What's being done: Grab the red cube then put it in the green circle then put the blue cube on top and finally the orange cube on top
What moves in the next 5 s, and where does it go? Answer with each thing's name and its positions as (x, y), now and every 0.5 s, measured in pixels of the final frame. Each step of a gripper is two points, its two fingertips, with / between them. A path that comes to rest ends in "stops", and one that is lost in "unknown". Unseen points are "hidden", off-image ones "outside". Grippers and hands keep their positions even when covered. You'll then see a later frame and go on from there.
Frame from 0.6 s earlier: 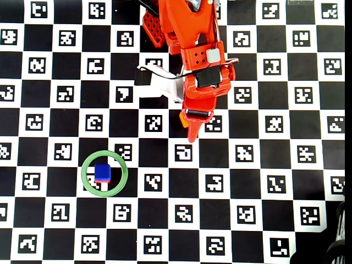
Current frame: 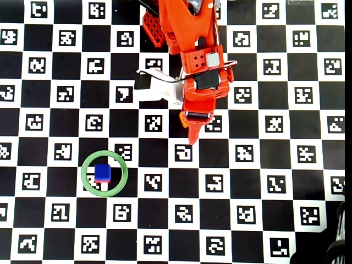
red robot gripper: (191, 144)/(193, 110) (191, 146)/(191, 111) (192, 148)/(189, 112) (196, 146)/(188, 111) (196, 140)/(188, 111) (193, 131)/(188, 111) (184, 132)/(180, 115) (170, 139)/(167, 122) (156, 147)/(154, 129) (130, 163)/(129, 145) (103, 179)/(103, 161)

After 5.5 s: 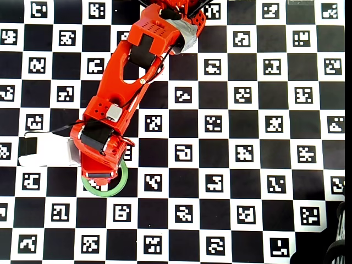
red robot gripper: (101, 181)/(102, 163) (100, 181)/(101, 163) (98, 186)/(100, 163) (98, 197)/(100, 163) (99, 199)/(100, 163) (100, 200)/(101, 163) (115, 184)/(117, 146) (135, 162)/(137, 125) (148, 139)/(150, 119) (161, 117)/(164, 113) (167, 105)/(170, 105)

